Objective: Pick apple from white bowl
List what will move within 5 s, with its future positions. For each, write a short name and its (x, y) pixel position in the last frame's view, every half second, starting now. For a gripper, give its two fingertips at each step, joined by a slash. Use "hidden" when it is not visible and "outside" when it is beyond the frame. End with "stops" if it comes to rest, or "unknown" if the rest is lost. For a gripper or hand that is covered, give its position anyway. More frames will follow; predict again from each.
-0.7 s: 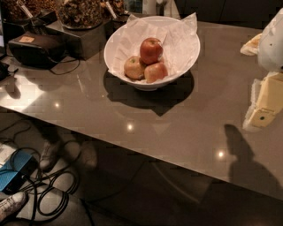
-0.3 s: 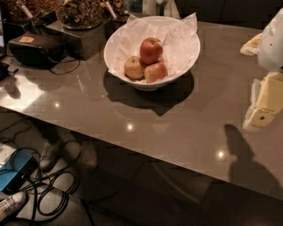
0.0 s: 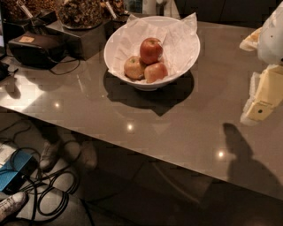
robot gripper: (246, 121)/(241, 46) (230, 107)/(229, 40) (213, 95)/(214, 34) (197, 84)/(198, 28) (181, 73)/(181, 22) (172, 63)/(174, 17) (163, 53)/(167, 13) (155, 47)/(162, 11) (150, 49)/(158, 14) (147, 51)/(156, 19) (146, 55)/(155, 24)

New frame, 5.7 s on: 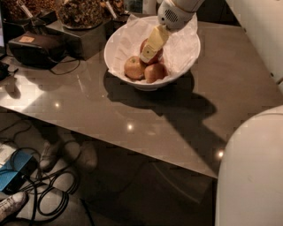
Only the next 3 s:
red apple: (151, 51) (151, 51) (151, 51) (151, 51) (149, 50) (146, 44) (144, 37)
robot gripper: (145, 59)/(155, 31) (146, 61)/(154, 38) (147, 63)/(153, 44) (148, 61)/(152, 46) (146, 61)/(151, 45) (144, 55)/(149, 39) (141, 49)/(146, 32)

